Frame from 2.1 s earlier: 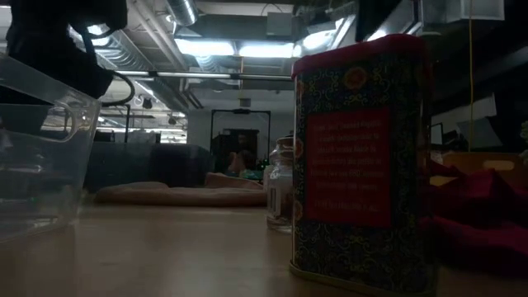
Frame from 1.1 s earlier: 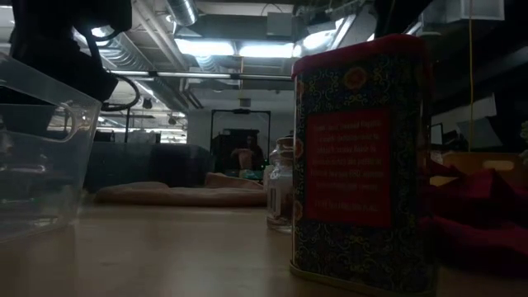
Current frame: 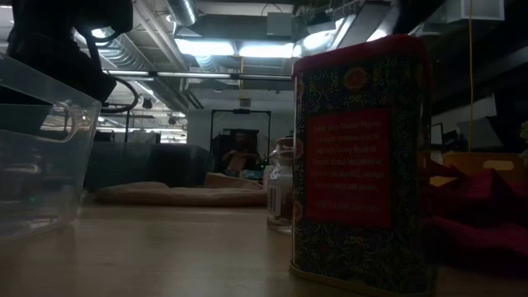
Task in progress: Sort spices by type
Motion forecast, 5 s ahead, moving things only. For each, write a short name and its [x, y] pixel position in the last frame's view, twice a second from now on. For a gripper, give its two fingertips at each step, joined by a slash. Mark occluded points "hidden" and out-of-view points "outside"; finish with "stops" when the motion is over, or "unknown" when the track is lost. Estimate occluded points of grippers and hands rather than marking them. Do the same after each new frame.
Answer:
robot's left gripper: [11, 154]/[19, 150] [17, 155]/[31, 148] [17, 156]/[29, 147] [0, 154]/[10, 145] [18, 167]/[34, 158] [15, 178]/[29, 172] [26, 174]/[38, 168] [39, 168]/[47, 163] [47, 167]/[57, 161] [49, 168]/[57, 162] [52, 172]/[60, 167]
robot's right gripper: [401, 30]/[394, 41] [436, 48]/[425, 67] [439, 54]/[427, 72] stops

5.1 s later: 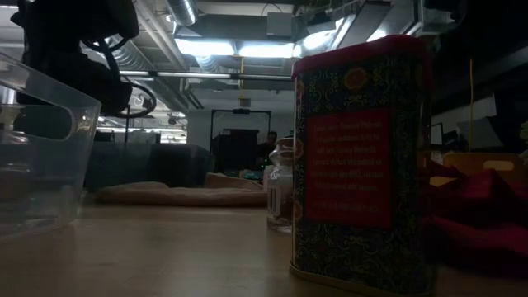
robot's left gripper: [60, 173]/[65, 168] [51, 183]/[62, 177] [30, 176]/[44, 163] outside outside outside [23, 146]/[38, 129] [70, 52]/[85, 14] outside outside outside

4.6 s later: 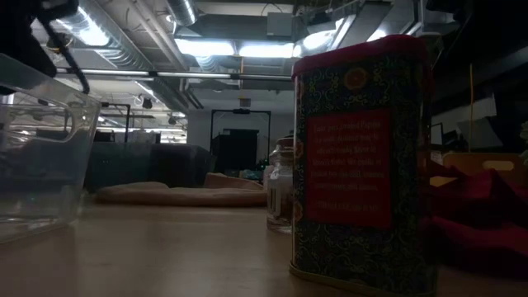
robot's left gripper: outside outside outside outside outside outside [57, 62]/[75, 5] [118, 59]/[122, 9] [131, 61]/[137, 17] [131, 62]/[137, 18] [131, 75]/[138, 34]
robot's right gripper: [449, 53]/[433, 74] [449, 53]/[433, 74] [449, 53]/[433, 74] [449, 54]/[433, 74] [450, 54]/[433, 73] [449, 50]/[429, 70] [432, 21]/[390, 49] [448, 19]/[364, 42] outside/[347, 15] [402, 38]/[294, 75] [393, 34]/[296, 82]

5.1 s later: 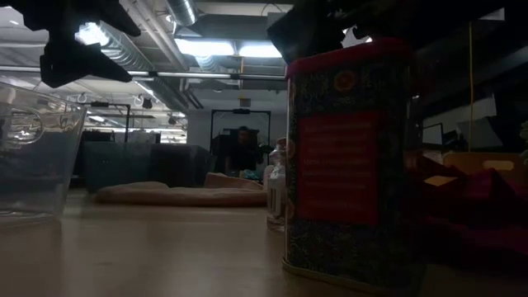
patterned paprika tin with red lid: [355, 167] [358, 166] [350, 164] [305, 112] [223, 38] [184, 50] [190, 105] [191, 129] [195, 146] [196, 165] hidden
blue-grey translucent bin: [148, 167] [148, 167] [148, 167] [148, 167] [148, 167] [148, 167] [148, 167] [148, 167] [159, 167] stops
robot's left gripper: [131, 76]/[138, 36] [131, 76]/[138, 35] [131, 76]/[138, 35] [131, 76]/[137, 36] [143, 56]/[149, 19] [145, 40]/[146, 4] [146, 38]/[145, 5] stops
robot's right gripper: [389, 25]/[294, 75] [424, 51]/[324, 98] [417, 109]/[316, 131] [364, 67]/[291, 98] outside/[201, 6] [190, 42]/[196, 49] [197, 100]/[202, 103] [196, 120]/[201, 122] [199, 133]/[204, 135] [199, 145]/[205, 146] [200, 134]/[207, 136]

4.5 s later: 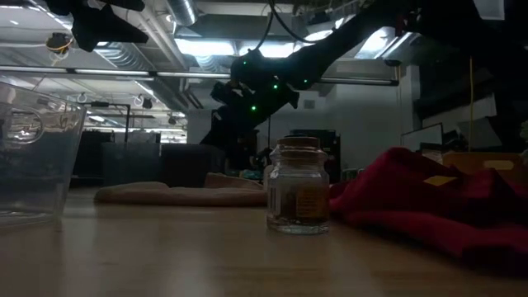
dark spice bottle with black cap: [296, 167] [296, 167] [296, 167] [296, 167] [296, 167] [296, 167] [295, 166] [259, 142] [222, 122] [214, 134] [207, 148]
robot's left gripper: [148, 36]/[143, 8] [148, 37]/[144, 9] [160, 52]/[165, 30] [164, 60]/[172, 41] [156, 73]/[165, 57] stops
robot's right gripper: [199, 145]/[205, 146] [200, 134]/[207, 136] [241, 96]/[244, 103] [278, 105]/[285, 115] [293, 122]/[301, 128] [294, 140]/[302, 144] [293, 148]/[300, 150] [263, 121]/[271, 125] [229, 102]/[235, 104] [212, 102]/[217, 102] [210, 133]/[215, 133]

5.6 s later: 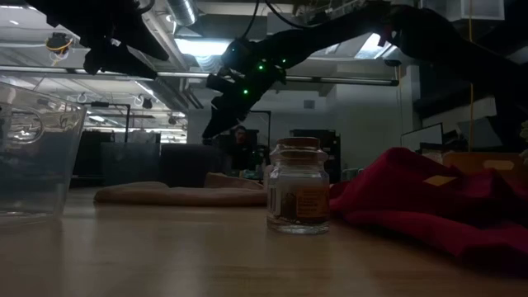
glass jar with cork stopper: [298, 186] [298, 186] [298, 186] [298, 186] [298, 186] [298, 186] [298, 186] [298, 186] [299, 180] [301, 174] [268, 100]
robot's left gripper: [157, 75]/[168, 59] [157, 75]/[168, 59] [160, 74]/[167, 58] [198, 61]/[198, 38] [269, 73]/[266, 41] [314, 126]/[313, 100] [304, 156]/[300, 139] [305, 207]/[301, 208] [306, 200]/[307, 195] [307, 193]/[308, 186] [309, 144]/[309, 125]
robot's right gripper: [206, 133]/[213, 132] [212, 124]/[219, 123] [255, 75]/[256, 81] [301, 47]/[290, 64] [312, 14]/[300, 31] outside/[314, 0] [389, 19]/[371, 38] [393, 96]/[376, 106] [385, 140]/[360, 140] [387, 139]/[349, 128] [391, 170]/[351, 158]

